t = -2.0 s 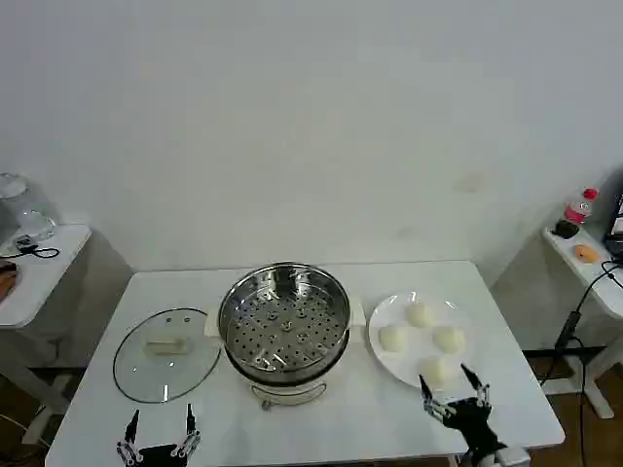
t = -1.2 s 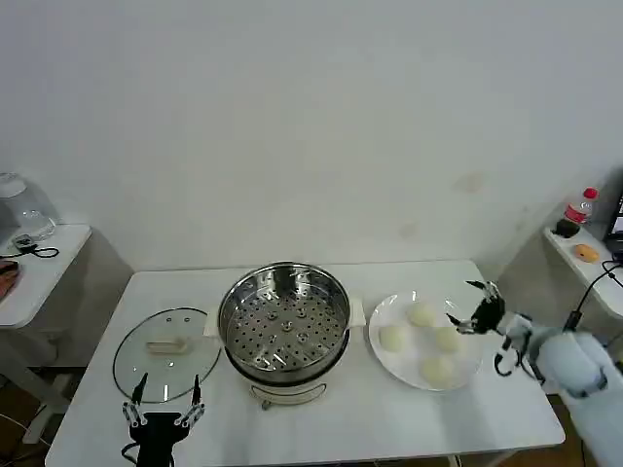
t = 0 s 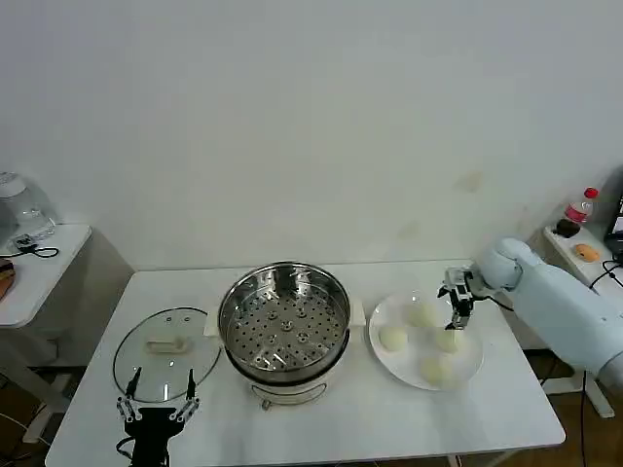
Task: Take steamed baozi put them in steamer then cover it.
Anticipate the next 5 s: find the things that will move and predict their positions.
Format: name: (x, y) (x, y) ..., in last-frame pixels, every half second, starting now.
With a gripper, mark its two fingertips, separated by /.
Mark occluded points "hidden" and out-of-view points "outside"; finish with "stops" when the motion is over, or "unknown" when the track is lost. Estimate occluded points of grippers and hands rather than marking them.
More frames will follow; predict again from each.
white baozi: (421, 314) (421, 314) (421, 314) (413, 306) (376, 270) (340, 234) (305, 269) (288, 285) (283, 287) stops
robot's left gripper: (147, 365)/(192, 366) (149, 367)/(194, 368) (150, 367)/(195, 369) (151, 370)/(196, 371) (152, 368)/(196, 370) (140, 367)/(186, 368) (136, 369)/(182, 369) (134, 367)/(180, 367) (134, 365)/(181, 365) (142, 364)/(188, 364) (151, 353)/(196, 355)
robot's right gripper: (438, 328)/(432, 301) (430, 331)/(426, 304) (423, 328)/(420, 308) (424, 312)/(421, 292) (395, 255)/(388, 233) (332, 256)/(317, 233) (304, 291)/(283, 274) (297, 296)/(276, 283) (295, 297)/(267, 283) (316, 275)/(289, 256) (410, 291)/(388, 264)

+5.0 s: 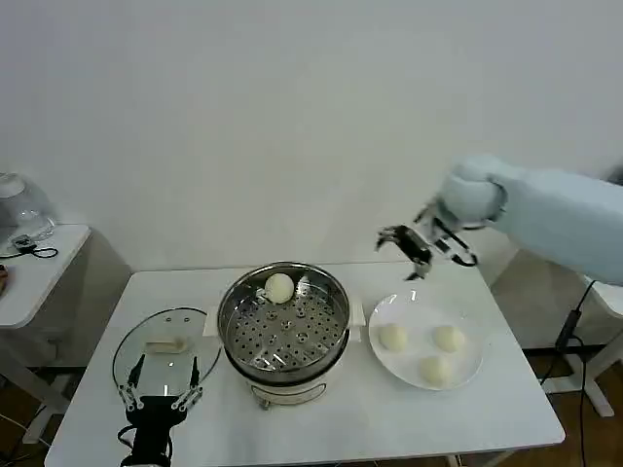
white baozi: (392, 338) (392, 338) (392, 338) (392, 338) (393, 337) (396, 328) (401, 300) (371, 268) (304, 263) (276, 291) (248, 319)
robot's left gripper: (151, 353)/(196, 355) (143, 348)/(190, 349) (138, 349)/(185, 350) (139, 351)/(185, 352) (139, 352)/(185, 352) (138, 351)/(185, 352) (142, 346)/(189, 348) (140, 342)/(187, 344) (121, 337)/(171, 336) (115, 333)/(166, 332) (113, 332)/(164, 330)
robot's right gripper: (410, 291)/(388, 264) (430, 333)/(413, 304) (412, 350)/(399, 322) (400, 356)/(389, 328) (397, 351)/(389, 330) (400, 343)/(393, 324) (414, 312)/(406, 292) (377, 265)/(368, 241) (294, 285)/(287, 262) (259, 320)/(254, 297) (250, 333)/(245, 311)

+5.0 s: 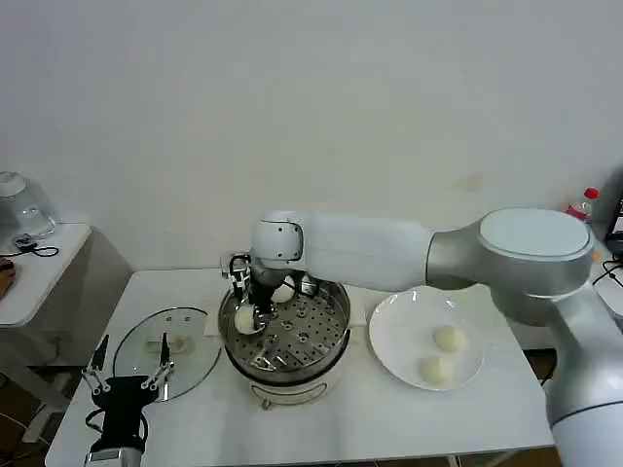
white baozi: (436, 370) (436, 370) (436, 370) (436, 370) (436, 370) (436, 370) (436, 369) (436, 369) (444, 349) (407, 288) (338, 268)
robot's left gripper: (113, 332)/(164, 330) (113, 332)/(164, 330) (120, 331)/(170, 330) (129, 337)/(177, 337) (129, 342)/(178, 342) (128, 345)/(176, 345) (126, 345)/(174, 345) (127, 346)/(175, 345) (127, 344)/(175, 343) (124, 342)/(172, 342) (118, 340)/(167, 340)
robot's right gripper: (250, 333)/(245, 311) (251, 338)/(245, 308) (281, 313)/(273, 282) (396, 310)/(383, 278) (445, 352)/(430, 320) (452, 388)/(437, 357) (444, 392)/(430, 361) (439, 387)/(428, 362) (444, 366)/(433, 340) (411, 297)/(401, 271) (335, 278)/(319, 253)

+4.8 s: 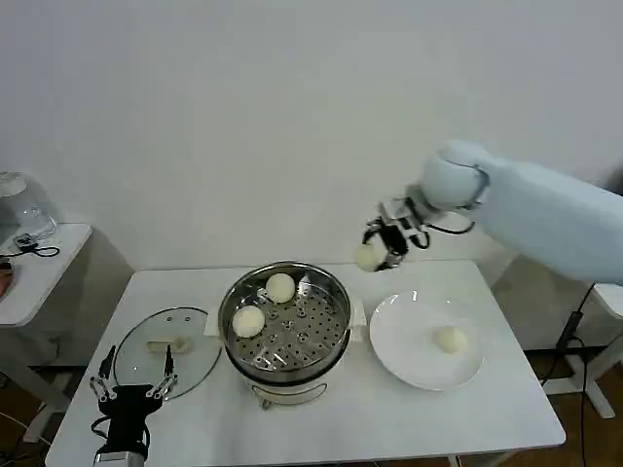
white baozi: (369, 256) (292, 285) (282, 328) (286, 342) (289, 346) stops
robot's left gripper: (121, 343)/(170, 342) (110, 342)/(160, 340) (106, 343)/(156, 340) (106, 342)/(156, 340) (107, 341)/(157, 338) (115, 336)/(165, 335) (122, 335)/(172, 335) (123, 337)/(172, 337) (120, 341)/(169, 341) stops
robot's right gripper: (368, 274)/(355, 247) (297, 307)/(276, 284) (291, 350)/(265, 333) (299, 359)/(270, 344) (302, 352)/(270, 335) (338, 299)/(315, 272) (426, 297)/(411, 267) (456, 330)/(445, 301) (450, 354)/(440, 326) (453, 355)/(443, 328) (452, 352)/(445, 330)

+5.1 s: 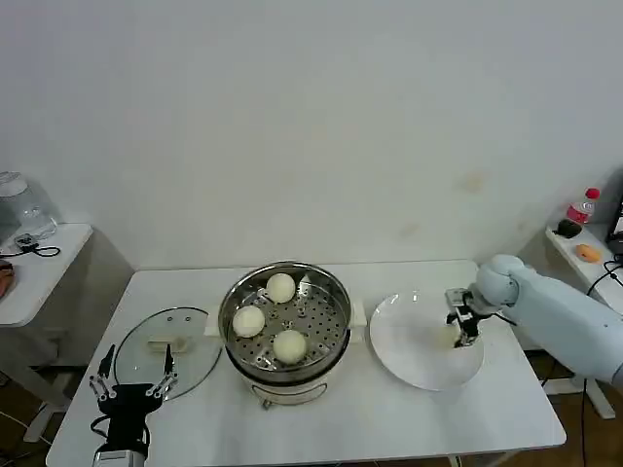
white baozi: (451, 335) (436, 297) (363, 259) (313, 272) (306, 286) (310, 297) (313, 306) stops
robot's left gripper: (120, 341)/(169, 341) (122, 339)/(170, 338) (120, 333)/(169, 333) (114, 328)/(164, 327) (115, 328)/(165, 327) (114, 329)/(164, 327) (114, 329)/(164, 327) (117, 329)/(166, 327) (121, 337)/(168, 337) (113, 336)/(155, 345) (144, 336)/(162, 356)
robot's right gripper: (452, 350)/(445, 329) (436, 313)/(430, 291) (367, 267)/(360, 242) (306, 288)/(302, 262) (305, 311)/(301, 286) (309, 321)/(306, 296) (310, 320)/(306, 290) (308, 291)/(308, 257) (323, 247)/(342, 215) (426, 248)/(463, 233) (496, 292)/(538, 287)

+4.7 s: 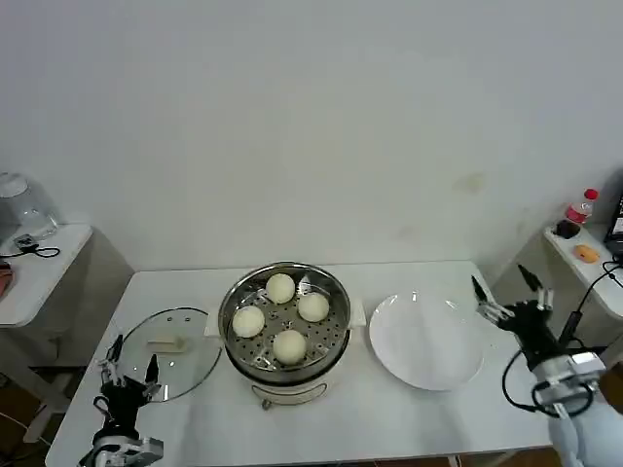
glass lid with cream handle: (167, 354) (167, 354) (167, 354) (168, 353) (169, 352) (164, 351) (154, 351) (121, 337) (144, 317) (183, 295) (221, 296)
robot's left gripper: (127, 336)/(159, 351) (149, 334)/(161, 355) (157, 327)/(162, 348) (160, 320)/(163, 341) (166, 327)/(166, 327) (171, 328)/(171, 328) (164, 327)/(164, 327) (122, 316)/(122, 316) (110, 280)/(110, 280) (166, 261)/(166, 261) (235, 265)/(235, 265)
robot's right gripper: (474, 269)/(515, 260) (505, 299)/(548, 294) (515, 312)/(559, 309) (523, 317)/(567, 316) (525, 319)/(570, 318) (521, 322)/(566, 321) (516, 321)/(560, 320) (501, 322)/(543, 319) (488, 326)/(529, 322) (471, 331)/(511, 326) (459, 334)/(497, 327)

